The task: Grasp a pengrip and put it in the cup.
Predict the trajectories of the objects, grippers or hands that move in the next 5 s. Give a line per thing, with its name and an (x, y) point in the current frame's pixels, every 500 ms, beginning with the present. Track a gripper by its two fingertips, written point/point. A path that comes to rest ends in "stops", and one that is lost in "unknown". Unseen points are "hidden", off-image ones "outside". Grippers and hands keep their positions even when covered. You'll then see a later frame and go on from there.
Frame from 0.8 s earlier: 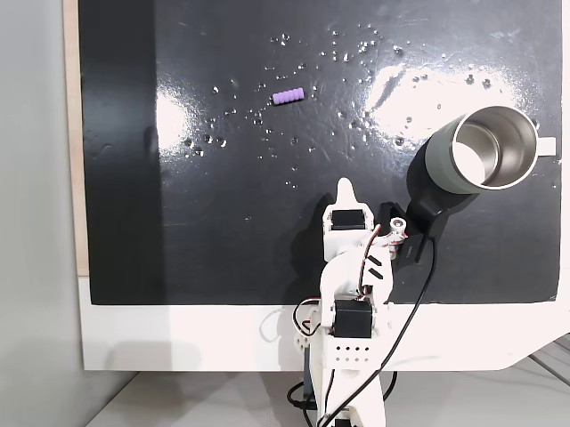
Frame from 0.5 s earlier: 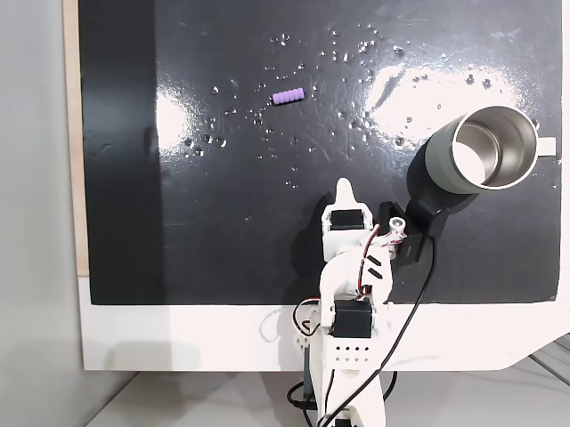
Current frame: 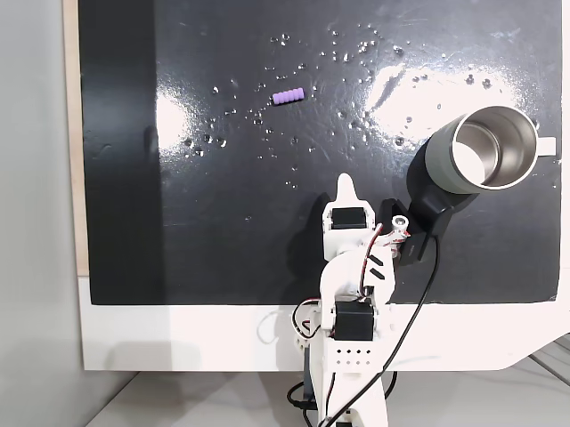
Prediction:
purple ribbed pengrip: (288, 96) (288, 96) hidden hidden hidden hidden hidden hidden hidden (493, 87) (511, 116)
gripper: (348, 181)/(348, 181) (344, 115)/(344, 115) (317, 97)/(317, 97) (307, 98)/(307, 98) (301, 100)/(302, 79) (299, 103)/(300, 81) (293, 105)/(293, 98) (292, 103)/(292, 102) (310, 60)/(310, 59) (450, 73)/(451, 72) (528, 126)/(529, 125)

